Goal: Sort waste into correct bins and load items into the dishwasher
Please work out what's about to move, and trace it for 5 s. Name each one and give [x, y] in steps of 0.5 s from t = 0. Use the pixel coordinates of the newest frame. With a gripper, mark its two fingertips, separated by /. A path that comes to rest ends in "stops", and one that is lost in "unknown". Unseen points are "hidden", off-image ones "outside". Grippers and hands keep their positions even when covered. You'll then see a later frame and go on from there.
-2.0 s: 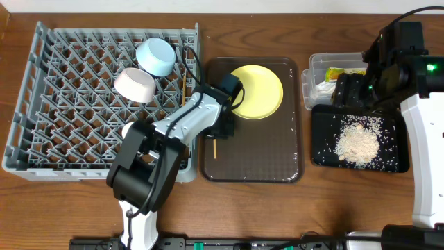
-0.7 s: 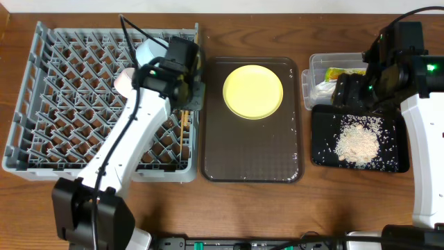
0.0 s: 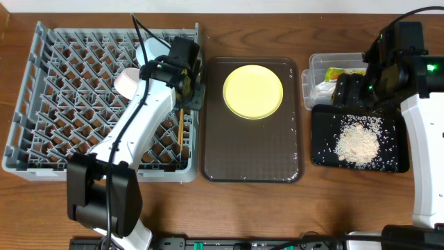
yellow plate: [253, 92] [253, 92] [253, 94] [248, 98] [239, 101] [232, 91] [210, 75] [192, 68] [186, 70] [185, 75] [189, 75]
robot's left gripper: [185, 95]/[199, 98] [237, 82]/[253, 94] [257, 115]/[266, 131] [254, 124]/[257, 128] [255, 126]/[255, 127] [259, 112]/[259, 113] [237, 79]/[238, 80] [198, 52]/[199, 52] [198, 57]/[199, 57] [164, 60]/[183, 53] [139, 84]/[168, 80]
robot's right gripper: [333, 98]/[367, 107] [333, 98]/[367, 107] [333, 98]/[367, 107] [333, 98]/[367, 107] [333, 98]/[367, 107] [333, 98]/[367, 107] [333, 98]/[367, 107] [333, 99]/[367, 108] [333, 99]/[367, 108] [333, 97]/[367, 106] [329, 58]/[368, 65]

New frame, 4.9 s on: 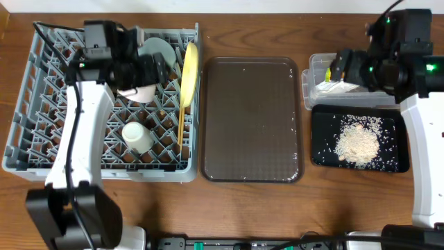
robot's left gripper: [144, 73]/[170, 68] [132, 110]/[162, 107] [127, 127]/[161, 130] [124, 133]/[162, 138] [124, 133]/[162, 138] [124, 133]/[163, 138] [124, 133]/[163, 138] [124, 133]/[163, 138] [124, 133]/[163, 138] [124, 137]/[163, 141] [123, 137]/[162, 143]
robot's right gripper: [332, 64]/[369, 72] [320, 82]/[358, 87] [310, 121]/[349, 122] [325, 141]/[366, 143] [327, 157]/[369, 159] [338, 139]/[381, 139] [331, 141]/[372, 140] [328, 143]/[369, 140] stops

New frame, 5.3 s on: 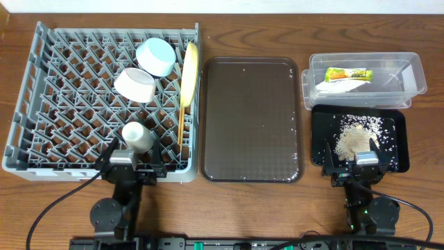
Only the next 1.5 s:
robot's left gripper: [118, 137]/[157, 139] [110, 145]/[145, 138] [114, 144]/[149, 138] [114, 144]/[149, 138]

